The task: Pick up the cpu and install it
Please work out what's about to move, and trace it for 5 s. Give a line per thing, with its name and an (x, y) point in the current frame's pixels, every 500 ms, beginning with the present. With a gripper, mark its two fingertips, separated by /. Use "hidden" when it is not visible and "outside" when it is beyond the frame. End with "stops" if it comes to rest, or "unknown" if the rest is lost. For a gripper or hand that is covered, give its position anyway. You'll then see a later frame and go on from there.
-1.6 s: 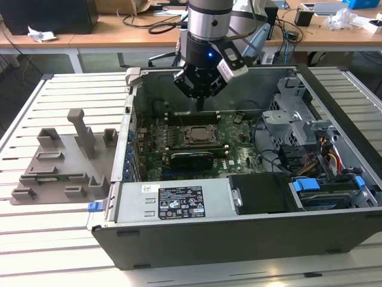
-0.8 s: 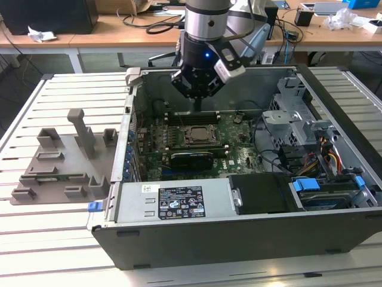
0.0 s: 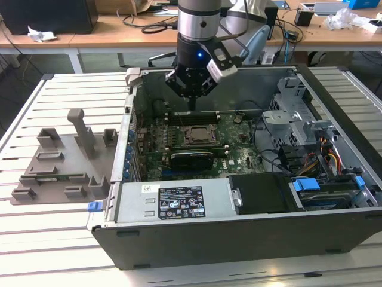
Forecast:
thin metal socket locking lever: (181, 121) (181, 121) (181, 121) (181, 121) (182, 121) (182, 120) (183, 119) (188, 120) (193, 120) stops
gripper: (193, 111)/(193, 111) (183, 109)/(183, 109) (174, 108)/(174, 108) (171, 108)/(171, 108) (172, 110)/(171, 110) (176, 110)/(175, 110) (180, 110)/(179, 110) (183, 110)/(183, 110) (186, 110)/(186, 110) (187, 111)/(187, 111) (188, 114)/(188, 114)

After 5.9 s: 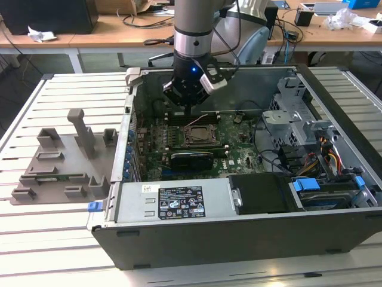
gripper: (188, 117)/(188, 117) (189, 119)/(189, 119) (191, 121)/(191, 121) (193, 121)/(193, 121) (195, 122)/(195, 122) (197, 123)/(197, 123) (199, 123)/(199, 123) (201, 124)/(201, 124) (203, 125)/(202, 125) stops

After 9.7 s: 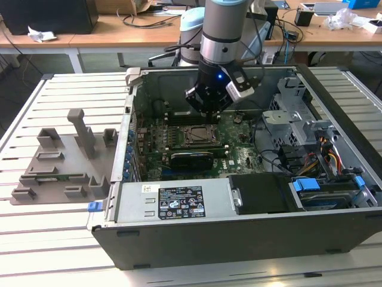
gripper: (208, 125)/(208, 125) (208, 124)/(208, 124) (208, 123)/(208, 123) (208, 123)/(208, 123) (208, 124)/(208, 124) (208, 127)/(208, 127) (209, 133)/(208, 133) (208, 139)/(208, 139) (204, 144)/(203, 144) (201, 145)/(201, 145) (197, 145)/(197, 145)

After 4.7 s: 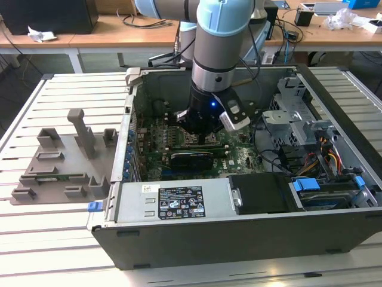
gripper: (200, 144)/(200, 144) (196, 146)/(195, 146) (189, 146)/(189, 146) (186, 147)/(186, 147) (183, 146)/(183, 146) (183, 147)/(182, 147) (182, 146)/(182, 146) (182, 145)/(182, 145) (184, 145)/(183, 145) (184, 142)/(184, 142) (194, 139)/(194, 139)

